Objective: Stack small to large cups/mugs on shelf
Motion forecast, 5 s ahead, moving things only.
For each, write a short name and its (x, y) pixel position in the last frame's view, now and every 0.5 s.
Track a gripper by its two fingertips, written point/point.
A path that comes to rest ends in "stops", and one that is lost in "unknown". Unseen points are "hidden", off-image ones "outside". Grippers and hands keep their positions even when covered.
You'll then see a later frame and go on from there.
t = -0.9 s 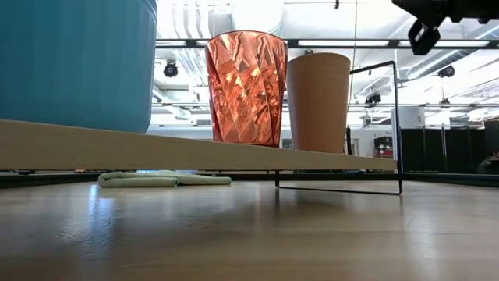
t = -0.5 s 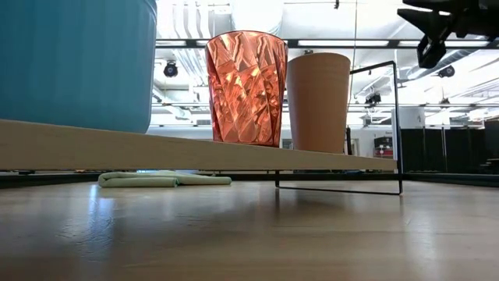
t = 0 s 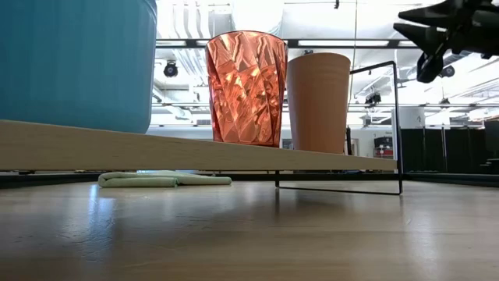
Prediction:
robot's left gripper: outside outside outside outside (117, 35)/(111, 26) (116, 55)/(110, 47) (117, 64)/(112, 56) stops
robot's right gripper: (399, 17)/(395, 24) (399, 15)/(396, 22) (398, 17)/(395, 23) (397, 19)/(393, 27) (390, 44)/(387, 51) (389, 69)/(386, 74) stops

